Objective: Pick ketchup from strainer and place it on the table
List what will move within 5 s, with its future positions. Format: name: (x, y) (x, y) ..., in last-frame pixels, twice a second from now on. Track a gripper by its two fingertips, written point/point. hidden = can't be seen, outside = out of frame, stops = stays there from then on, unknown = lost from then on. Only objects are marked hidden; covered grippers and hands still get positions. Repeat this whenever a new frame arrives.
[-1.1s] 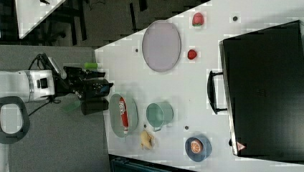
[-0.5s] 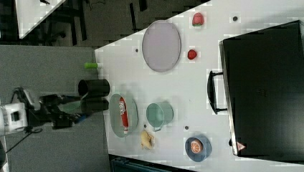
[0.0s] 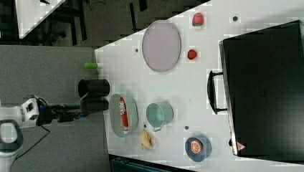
red ketchup bottle: (123, 114) (123, 114) (123, 114) (123, 114) (122, 113) (121, 112) (116, 105) (111, 98) (114, 92) (157, 88) (179, 96)
black robot gripper: (81, 107)/(88, 114) (95, 112)/(101, 116) (109, 116)/(113, 118) (117, 118)/(121, 118) (119, 115)/(122, 116) (120, 112)/(123, 113) (114, 106)/(119, 108) (108, 101)/(114, 102) (110, 95)/(117, 98) (151, 88)/(156, 98) (161, 87)/(167, 101)

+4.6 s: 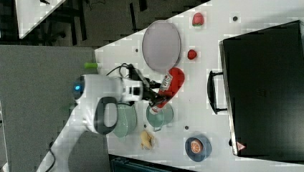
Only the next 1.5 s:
red ketchup bottle: (170, 87) (183, 99) (196, 110) (196, 111)
black robot gripper: (163, 86)/(167, 98) (160, 88)/(167, 102) (154, 89)/(163, 105) (102, 76)/(110, 95)

